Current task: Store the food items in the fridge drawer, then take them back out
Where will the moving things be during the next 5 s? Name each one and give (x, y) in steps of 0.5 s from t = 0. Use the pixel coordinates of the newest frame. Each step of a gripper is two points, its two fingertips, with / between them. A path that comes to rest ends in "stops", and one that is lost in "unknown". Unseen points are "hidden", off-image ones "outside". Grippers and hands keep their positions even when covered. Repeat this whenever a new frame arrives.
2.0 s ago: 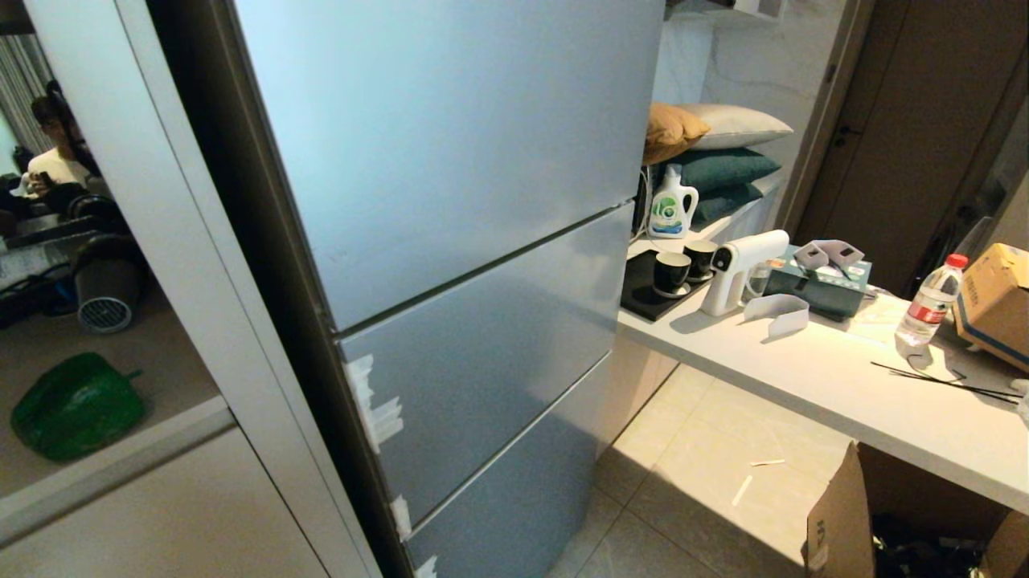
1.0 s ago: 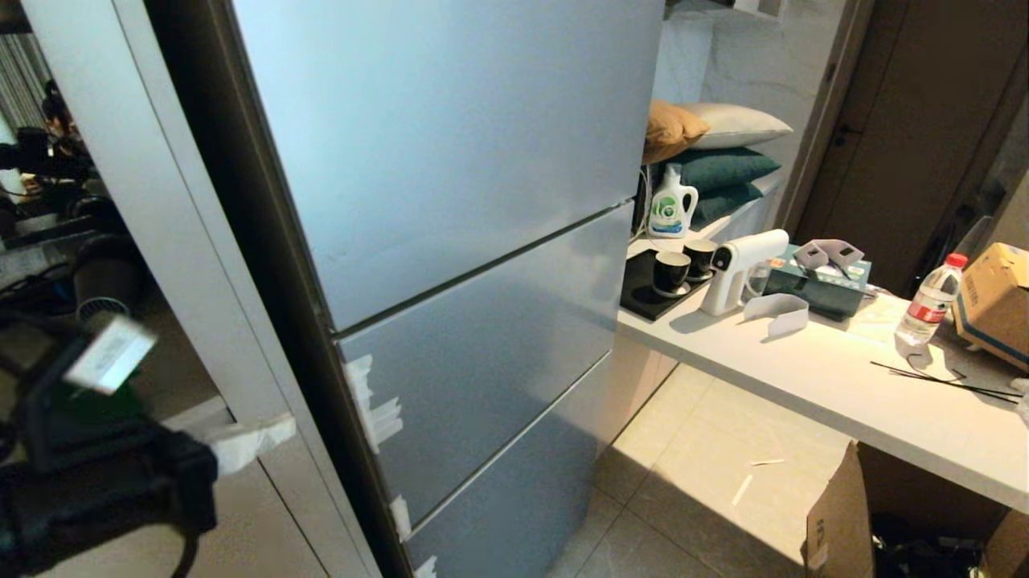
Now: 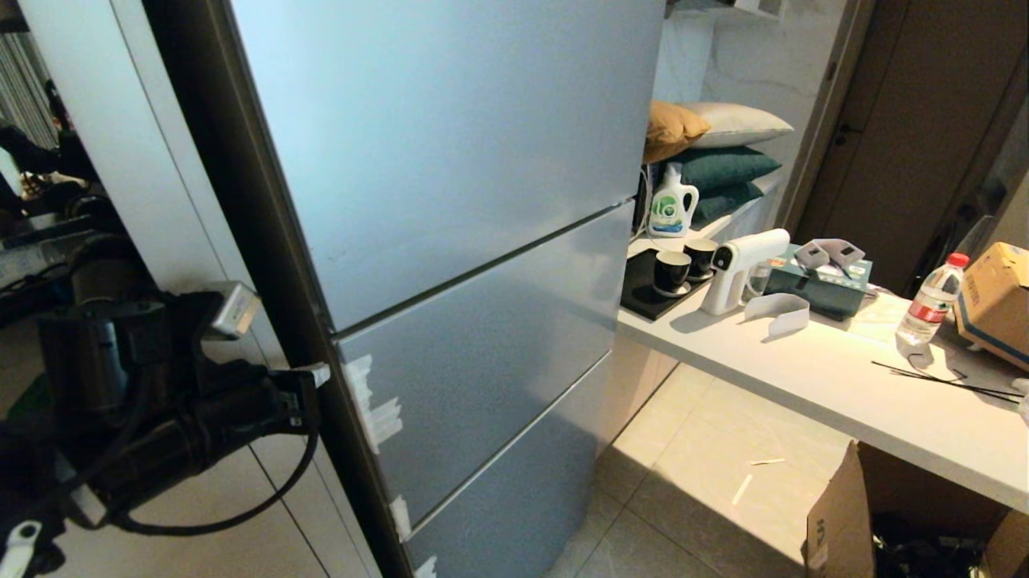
silver middle fridge door: (500, 347) (500, 347) (503, 348) (518, 362) (553, 390) (709, 402) (799, 360) (799, 334) stops
left gripper: (330, 374)/(323, 366) (332, 362)/(326, 355) (351, 378)/(345, 370) (400, 414)/(394, 405) (478, 468)/(472, 456) (439, 471)/(430, 460) (272, 422)/(264, 413) outside outside outside outside

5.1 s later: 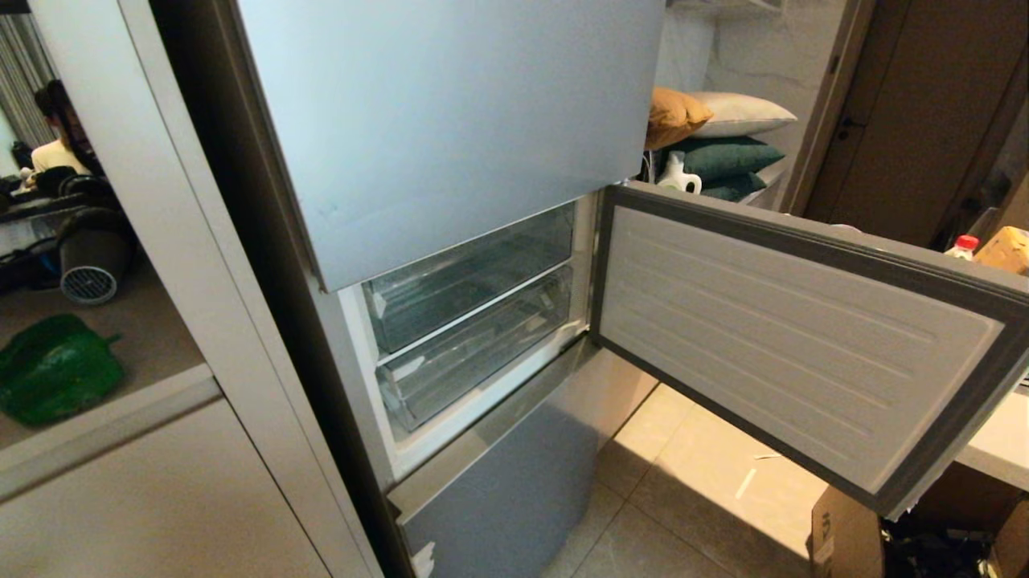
silver middle fridge door: (804, 336) (805, 319) (808, 293) (812, 256) (815, 252) (924, 254) (973, 253) (983, 251) stops
clear plastic fridge drawer: (471, 344) (470, 329) (467, 305) (462, 276) (466, 271) (617, 271) (725, 280) (743, 282) stops
right gripper: outside outside outside outside outside outside outside outside (828, 369)/(833, 363) (732, 340)/(744, 330) (665, 336)/(698, 315)

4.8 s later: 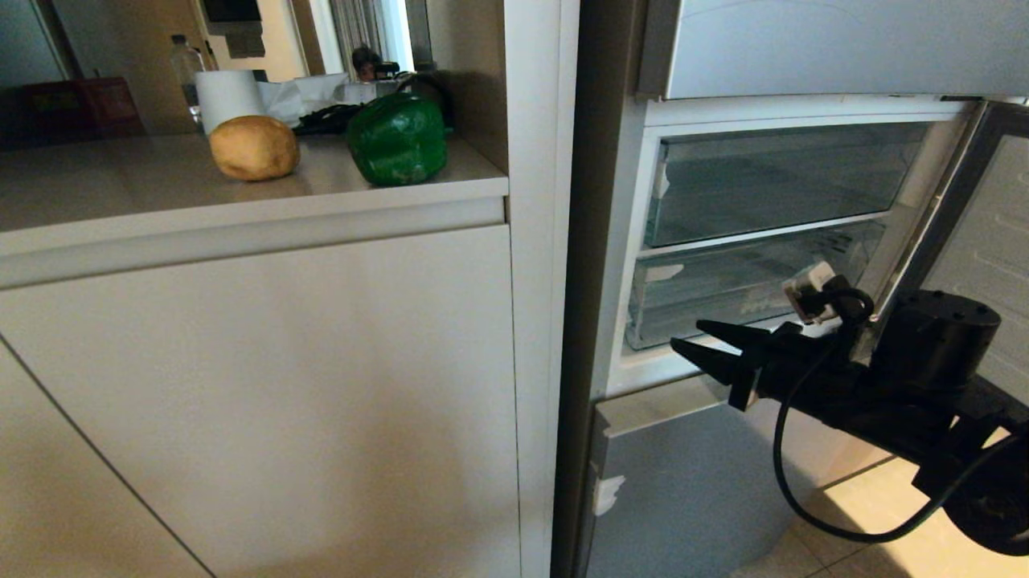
right gripper: (672, 342)/(698, 323) (654, 327)/(698, 305) (642, 312)/(693, 292) (631, 303)/(689, 286) (630, 302)/(689, 286) (642, 301)/(705, 286) (647, 300)/(711, 285) (646, 299)/(709, 284) (649, 296)/(713, 283) (640, 294)/(705, 281) (637, 291)/(701, 278)

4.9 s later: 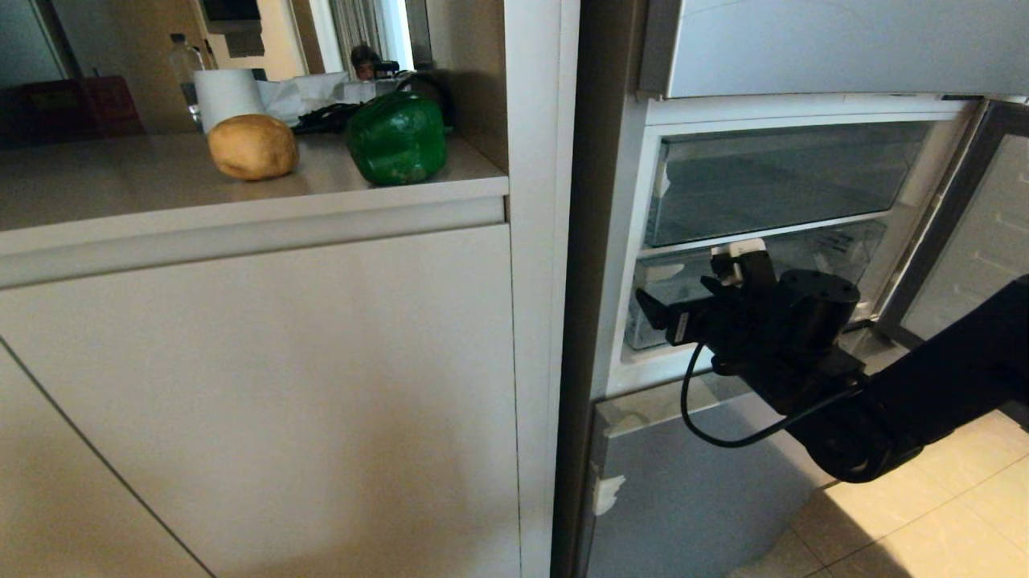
clear plastic fridge drawer: (744, 283) (744, 283) (744, 283) (744, 283) (744, 283) (744, 283) (744, 283) (747, 285) (764, 301) (779, 317) (785, 323)
right gripper: (637, 291)/(701, 278) (636, 292)/(702, 282) (630, 294)/(693, 279) (633, 294)/(694, 279) (635, 295)/(695, 279) (638, 294)/(690, 280) (641, 293)/(667, 285) (644, 298)/(652, 293) (673, 327)/(683, 320) (690, 360)/(718, 345) (720, 394)/(770, 366)

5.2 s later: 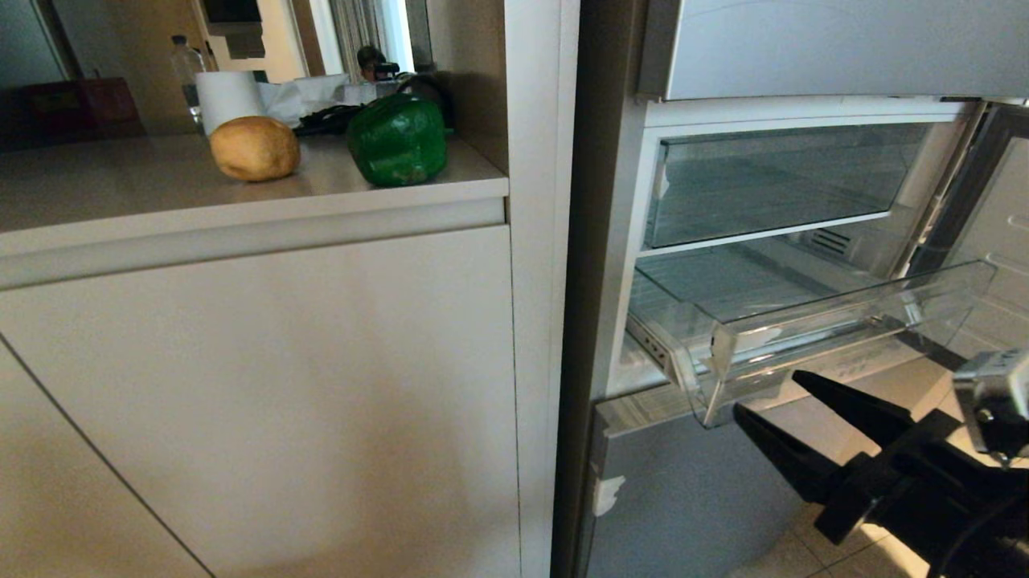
silver middle fridge door: (984, 250) (984, 250) (984, 250) (984, 250) (984, 250) (983, 269) (977, 317) (970, 353) (966, 371) stops
clear plastic fridge drawer: (785, 323) (785, 323) (785, 323) (785, 323) (785, 323) (780, 337) (769, 372) (759, 398) (754, 413) stops
right gripper: (735, 408)/(794, 374) (922, 395)/(950, 355) outside outside outside outside outside outside outside outside outside

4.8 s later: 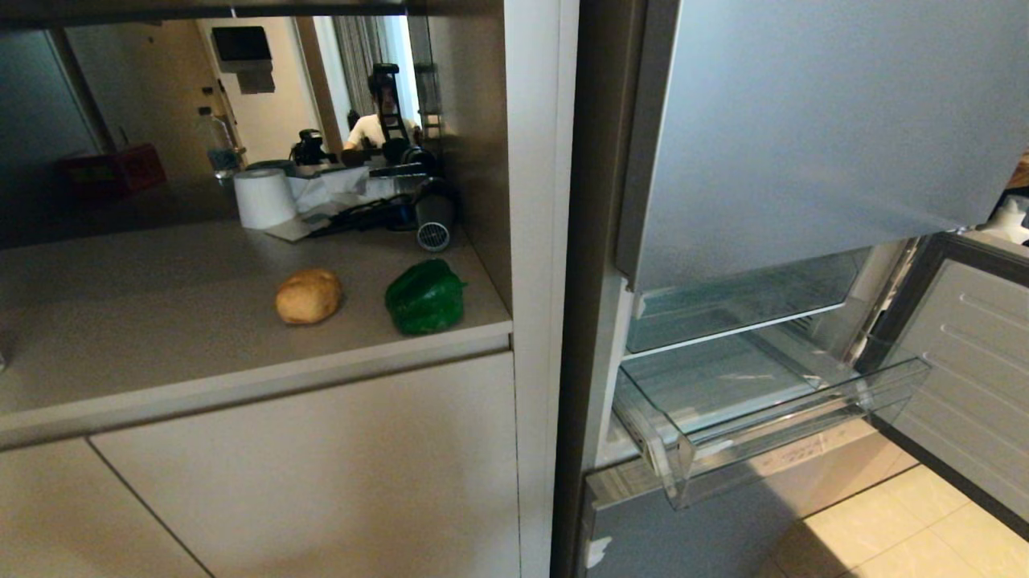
clear plastic fridge drawer: (754, 413) (754, 413) (754, 413) (754, 413) (754, 413) (754, 413) (758, 417) (773, 434) (784, 448) (794, 460) (796, 462)
right gripper: outside outside (829, 418)/(834, 412) (809, 401)/(814, 394) (806, 391)/(811, 384) (798, 382)/(803, 376) (796, 394)/(801, 388) (819, 414)/(824, 407) (845, 433)/(850, 426) (870, 454)/(875, 446) (857, 426)/(862, 419)

